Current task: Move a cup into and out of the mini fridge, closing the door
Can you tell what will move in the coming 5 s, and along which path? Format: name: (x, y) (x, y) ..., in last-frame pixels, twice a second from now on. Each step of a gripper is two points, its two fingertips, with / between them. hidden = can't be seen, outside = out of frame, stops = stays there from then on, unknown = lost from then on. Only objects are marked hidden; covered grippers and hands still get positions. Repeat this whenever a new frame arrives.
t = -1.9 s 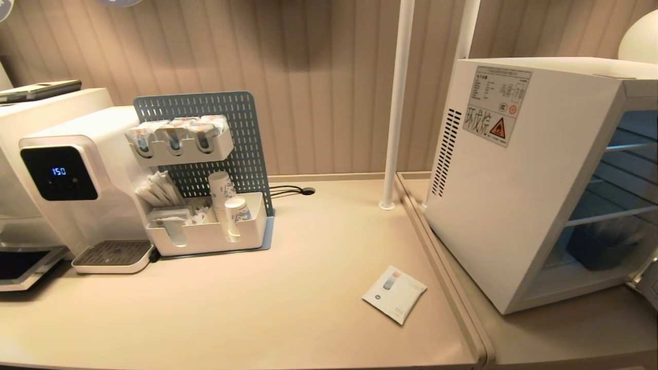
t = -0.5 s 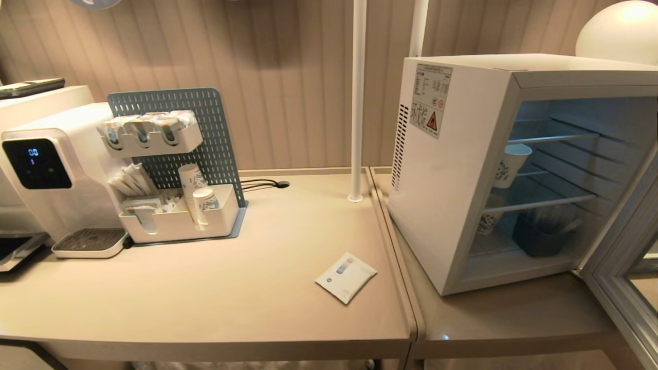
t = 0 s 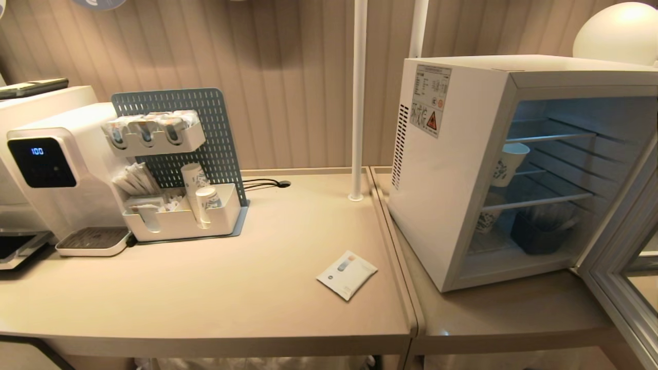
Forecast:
small yogurt cup: hidden hidden hidden (497, 260) (488, 247) (487, 236) hidden hidden hidden hidden hidden
robot's right gripper: outside (630, 272)/(656, 270) (529, 264)/(553, 262) (477, 254)/(497, 251) (462, 254)/(480, 252) (459, 246)/(476, 244) (468, 225)/(486, 223) (470, 221)/(488, 220) (453, 246)/(471, 245) (449, 253)/(470, 251) (450, 245)/(484, 242)

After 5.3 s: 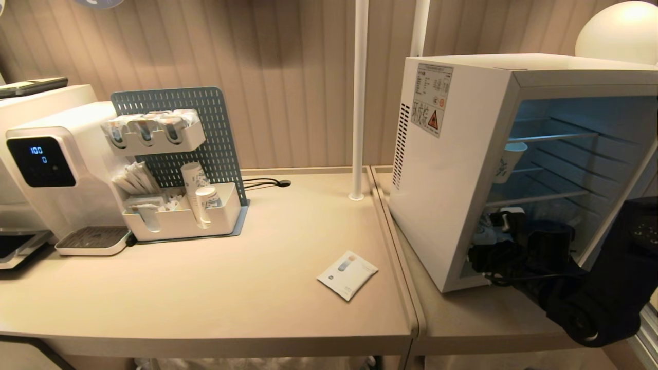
small yogurt cup: (478, 243) (478, 243) (478, 243) (478, 243) (478, 243) (478, 243) (477, 241) (468, 230) (459, 218) (444, 211) (413, 211)
mini fridge door with glass window: (640, 259) (640, 259) (640, 259) (640, 259) (640, 259) (640, 259) (639, 257) (635, 241) (632, 225) (623, 214) (599, 214)
robot's right gripper: (458, 242)/(497, 238) (493, 247)/(529, 245) (612, 234)/(614, 235) outside stops

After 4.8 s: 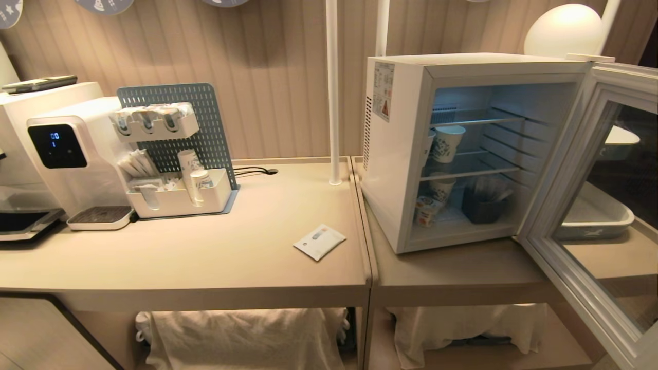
small yogurt cup: (428, 211) (391, 212) (356, 213) (329, 214) (321, 214) (321, 214) (321, 214) (321, 214) (321, 214) hidden (321, 214)
mini fridge door with glass window: (611, 214) (581, 214) (545, 215) (516, 216) (506, 217) (506, 217) (506, 217) (497, 217) (431, 215) (379, 196) (366, 174)
robot's right gripper: outside outside outside outside outside outside (546, 281)/(547, 282) (500, 250)/(500, 251) (441, 233)/(442, 233) (411, 172)/(412, 172) (360, 155)/(361, 155)

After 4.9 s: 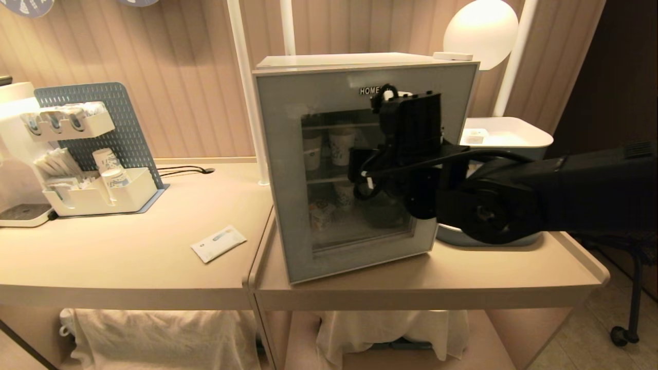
robot's right gripper: (366, 153)/(367, 153) (355, 168)/(357, 168) (447, 142)/(448, 142) outside stops

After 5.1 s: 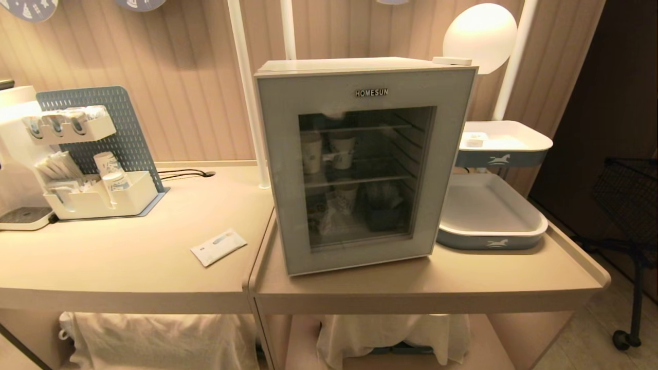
robot's left gripper: outside outside outside outside (198, 156)/(217, 137) (231, 172)/(238, 173) (258, 198)/(267, 200) (267, 203)/(276, 207) (270, 204)/(278, 210) (276, 205)/(284, 214) (267, 200)/(274, 208)

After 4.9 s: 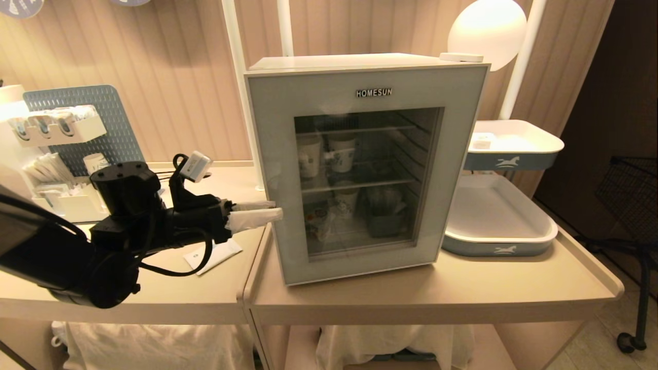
mini fridge door with glass window: (367, 177) (367, 177) (367, 177) (368, 178) (372, 181) (376, 189) (380, 196) (381, 198) (383, 200) (399, 213) (466, 225)
robot's left gripper: (272, 202)/(280, 210) (258, 197)/(266, 203) (270, 208)/(278, 214) (279, 214)/(287, 221) (286, 219)/(292, 231) (294, 240)/(289, 266) (282, 241)/(282, 242) (274, 233)/(274, 234) (299, 235)/(300, 235) (326, 252)/(326, 253) (393, 351)/(393, 354)

